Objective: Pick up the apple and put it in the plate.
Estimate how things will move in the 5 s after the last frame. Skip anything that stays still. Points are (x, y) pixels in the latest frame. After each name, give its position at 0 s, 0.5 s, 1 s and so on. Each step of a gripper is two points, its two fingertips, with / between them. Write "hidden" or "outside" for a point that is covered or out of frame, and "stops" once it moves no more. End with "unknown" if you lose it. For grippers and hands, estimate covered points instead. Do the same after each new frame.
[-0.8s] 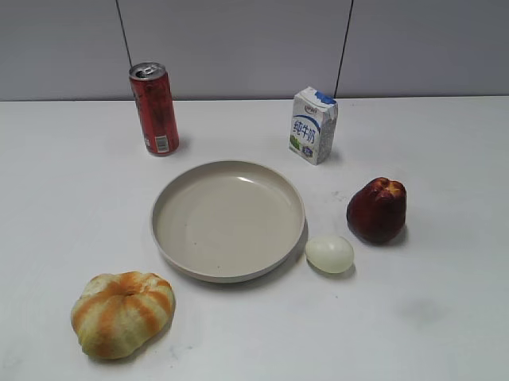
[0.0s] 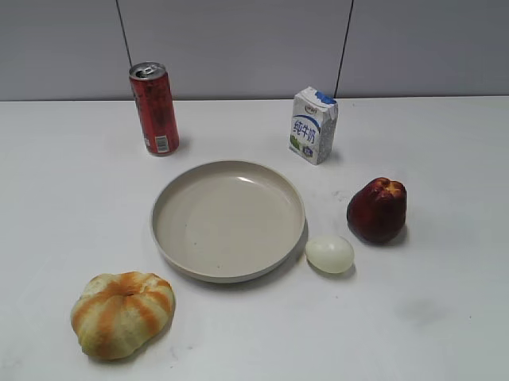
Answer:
dark red apple: (377, 210) (377, 210) (377, 210) (374, 211) (349, 190) (289, 194) (242, 210) stops
robot's right gripper: outside outside (388, 161)/(438, 153) (368, 198)/(407, 191) (364, 184)/(400, 179) (252, 166)/(288, 153) (236, 199)/(278, 184) (297, 124)/(347, 109) (478, 174)/outside outside outside

